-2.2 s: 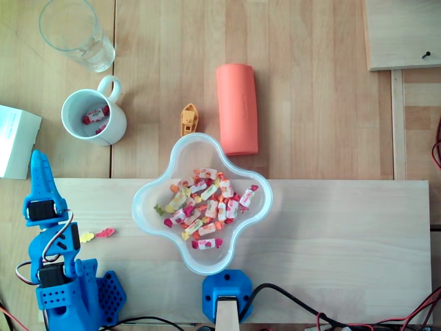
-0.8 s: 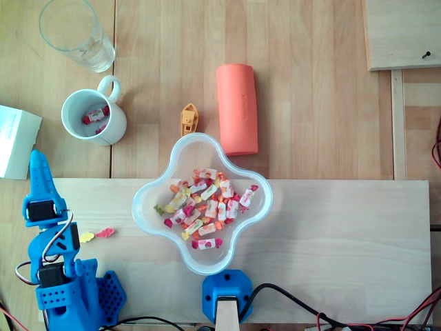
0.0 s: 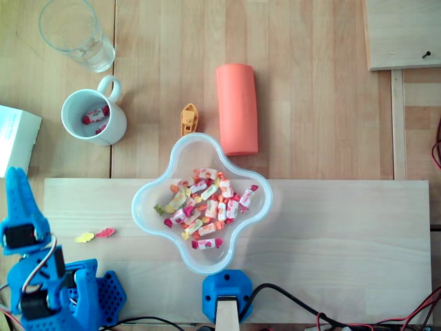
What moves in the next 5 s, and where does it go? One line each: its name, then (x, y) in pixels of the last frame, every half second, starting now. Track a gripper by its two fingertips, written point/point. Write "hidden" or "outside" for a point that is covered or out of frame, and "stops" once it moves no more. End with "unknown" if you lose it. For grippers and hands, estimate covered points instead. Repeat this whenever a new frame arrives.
gripper: (18, 167)/(13, 167) (48, 175)/(53, 173) (123, 170)/(137, 169) (188, 160)/(202, 162) (183, 185)/(197, 192) (173, 217)/(184, 228) (172, 217)/(182, 229) (169, 221)/(178, 233) (178, 213)/(187, 226) (172, 208)/(182, 220) (172, 207)/(182, 219)

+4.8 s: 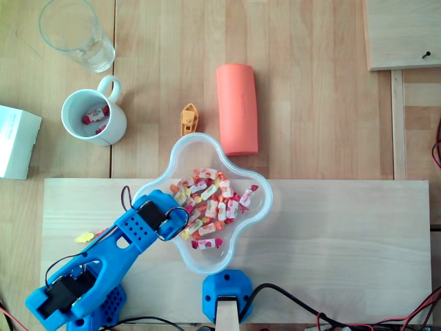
pink and white wrapped candy: (178, 217) (178, 217) (178, 217) (179, 216) (180, 215) (182, 211) (184, 206) (192, 197) (201, 188) (203, 180) (180, 160)
gripper: (171, 208)/(181, 220) (171, 208)/(181, 220) (170, 210)/(179, 222) (172, 215)/(181, 227) (170, 217)/(176, 225) (171, 218)/(174, 222) (171, 218)/(172, 219) (181, 209)/(181, 210) (192, 199)/(193, 200) (196, 193)/(197, 194) (176, 175)/(177, 176)

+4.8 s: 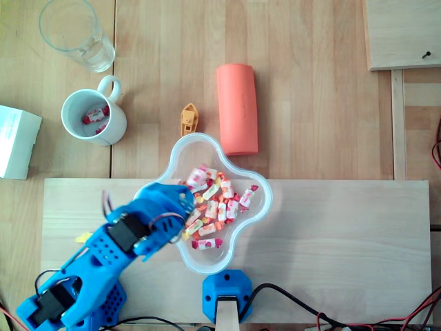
pink and white wrapped candy: (196, 177) (154, 134) (117, 123) (81, 113) (83, 114) (82, 107) (96, 118) (99, 120) stops
gripper: (188, 190)/(189, 191) (148, 147)/(149, 148) (93, 127)/(94, 127) (83, 126)/(84, 126) (83, 126)/(84, 125) (83, 118)/(84, 118) (83, 118)/(85, 118) (83, 118)/(94, 115) (81, 119)/(92, 115) (6, 133)/(14, 124) outside

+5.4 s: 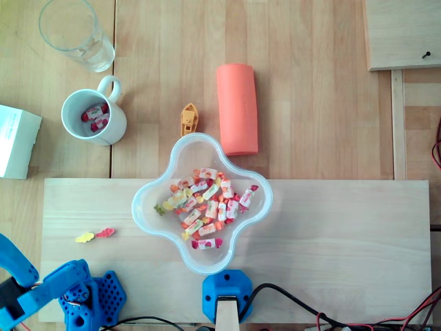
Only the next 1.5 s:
gripper: outside outside (20, 148)/(13, 144) (24, 152)/(18, 150)

